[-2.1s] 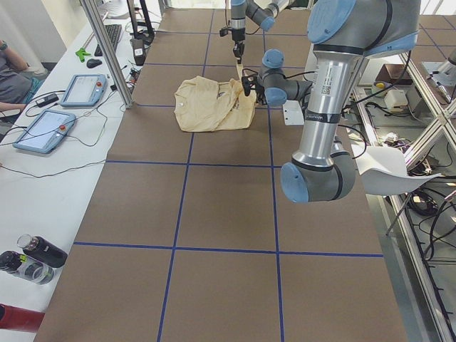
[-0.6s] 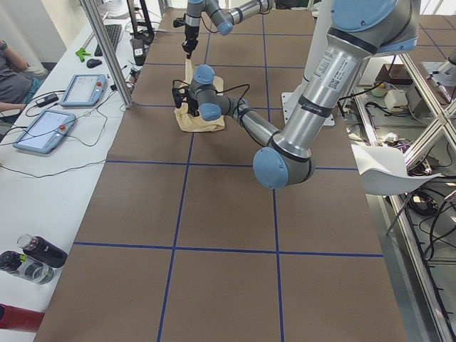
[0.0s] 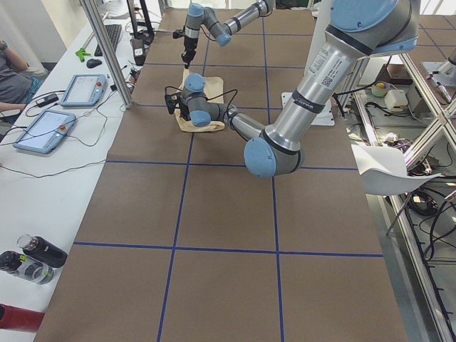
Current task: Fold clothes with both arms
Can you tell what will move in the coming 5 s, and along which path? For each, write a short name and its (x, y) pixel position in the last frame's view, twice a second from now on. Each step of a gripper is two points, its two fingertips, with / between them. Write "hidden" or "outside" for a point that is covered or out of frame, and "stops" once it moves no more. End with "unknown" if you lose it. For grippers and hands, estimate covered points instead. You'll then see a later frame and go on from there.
robot's left gripper: (182, 116)/(182, 116) (178, 120)/(177, 119) (174, 120)/(174, 120) (176, 123)/(176, 122) (177, 126)/(174, 115) (183, 127)/(178, 110) (187, 124)/(182, 107) stops
robot's right gripper: (187, 68)/(187, 68) (186, 70)/(186, 69) (184, 72)/(184, 72) (186, 75)/(186, 75) (184, 75)/(187, 73) (186, 70)/(193, 66) (204, 70)/(210, 67) (218, 81)/(223, 77) (222, 84)/(226, 80) (224, 82)/(225, 81) (225, 80)/(225, 80)

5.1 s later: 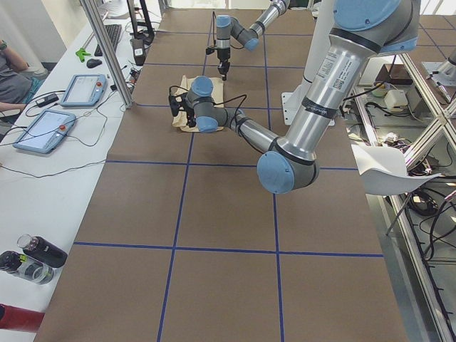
pale yellow shirt: (199, 104) (199, 104) (199, 104) (199, 104) (200, 104) (201, 103) (218, 102) (231, 102) (240, 103) (247, 104) (247, 104)
robot's left gripper: (188, 124)/(183, 107) (188, 124)/(183, 107) (188, 124)/(183, 108) (188, 125)/(183, 108) (188, 125)/(183, 109) (188, 125)/(183, 108) (188, 125)/(183, 108) (188, 125)/(183, 108) (188, 124)/(184, 107) (195, 120)/(191, 103) (218, 123)/(212, 107)
robot's right gripper: (225, 80)/(225, 80) (221, 80)/(223, 79) (217, 80)/(223, 75) (217, 83)/(223, 78) (219, 83)/(221, 81) (223, 80)/(223, 80) (242, 82)/(242, 82) (271, 89)/(271, 89) (279, 90)/(279, 89) (260, 83)/(266, 80) (236, 77)/(243, 75)

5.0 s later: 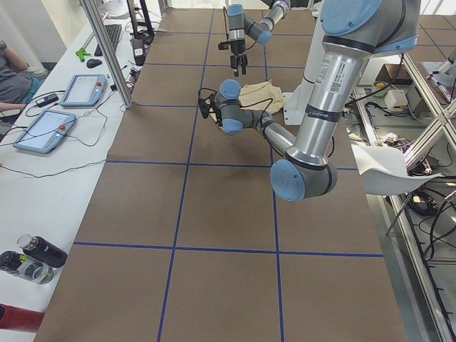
pale yellow shirt: (247, 104) (247, 104) (247, 104) (247, 104) (245, 104) (244, 105) (239, 107) (230, 111) (224, 113) (220, 114) (217, 115)
robot's left gripper: (217, 123)/(211, 106) (227, 130)/(221, 115) (234, 131)/(228, 116) (233, 132)/(227, 119) (231, 131)/(227, 122) (222, 126)/(222, 125) (208, 124)/(208, 123) (191, 126)/(191, 125) (179, 128)/(179, 127) (175, 127)/(173, 122) (186, 126)/(182, 109)
robot's right gripper: (237, 77)/(244, 75) (230, 75)/(237, 74) (229, 74)/(236, 73) (228, 73)/(235, 72) (228, 73)/(235, 72) (228, 73)/(235, 72) (228, 74)/(235, 72) (228, 74)/(235, 72) (228, 74)/(235, 72) (227, 75)/(234, 73) (229, 81)/(236, 79)

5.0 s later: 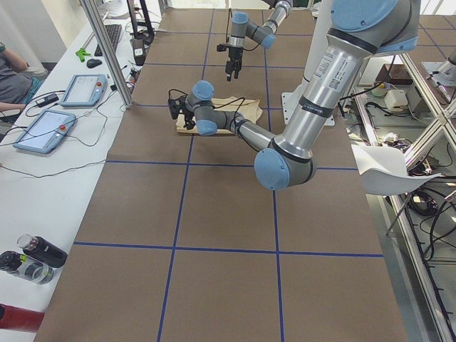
robot's left gripper: (185, 126)/(180, 110) (216, 124)/(209, 107) (245, 130)/(236, 116) (252, 133)/(243, 120) (249, 129)/(247, 125) (251, 130)/(247, 124) (252, 131)/(247, 123) (254, 130)/(249, 122) (253, 126)/(251, 124) stops
robot's right gripper: (229, 81)/(236, 79) (231, 84)/(237, 81) (232, 84)/(238, 81) (232, 84)/(238, 81) (232, 83)/(238, 81) (232, 83)/(238, 80) (232, 83)/(238, 80) (232, 83)/(238, 80) (233, 85)/(239, 82) (236, 90)/(242, 86) (247, 99)/(253, 94)

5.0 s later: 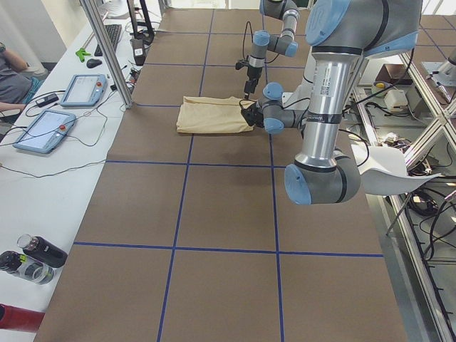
pale yellow shirt: (217, 115) (217, 115) (217, 115) (217, 115) (217, 115) (217, 115) (217, 115) (217, 115) (221, 115) (225, 114) (229, 113)
robot's left gripper: (253, 124)/(252, 123) (253, 124)/(252, 123) (253, 124)/(252, 123) (253, 124)/(252, 124) (253, 124)/(252, 124) (253, 124)/(252, 124) (253, 124)/(252, 124) (253, 124)/(252, 124) (253, 123)/(252, 123) (255, 120)/(254, 119) (269, 117)/(269, 117)
robot's right gripper: (246, 99)/(252, 93) (251, 103)/(256, 97) (251, 105)/(256, 99) (249, 110)/(253, 104) (248, 108)/(252, 103) (249, 106)/(251, 103) (249, 106)/(251, 103) (249, 105)/(250, 104) (249, 104)/(249, 104) (252, 98)/(252, 98) (258, 96)/(259, 95)

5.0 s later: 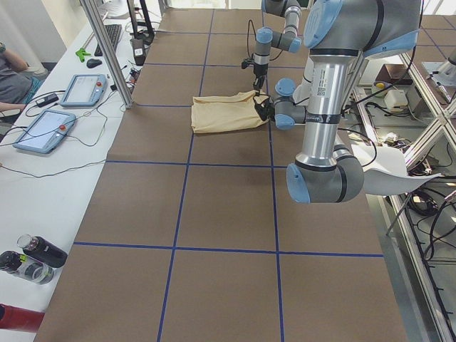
pale yellow shirt: (229, 113) (230, 113) (230, 113) (225, 114) (220, 115) (216, 116) stops
robot's left gripper: (268, 117)/(267, 117) (274, 111)/(273, 110) (261, 106)/(261, 106) (244, 105)/(244, 105) (226, 108)/(226, 108) (211, 119)/(211, 119) (208, 126)/(208, 126) (205, 125)/(204, 122) (201, 125)/(193, 110) (202, 123)/(194, 107) (204, 128)/(197, 111)
robot's right gripper: (258, 96)/(258, 95) (259, 95)/(259, 95) (245, 88)/(245, 87) (230, 89)/(231, 89) (216, 94)/(216, 93) (208, 100)/(208, 100) (207, 101)/(207, 101) (204, 100)/(205, 100) (200, 96)/(206, 92) (213, 102)/(217, 97) (222, 107)/(222, 105)

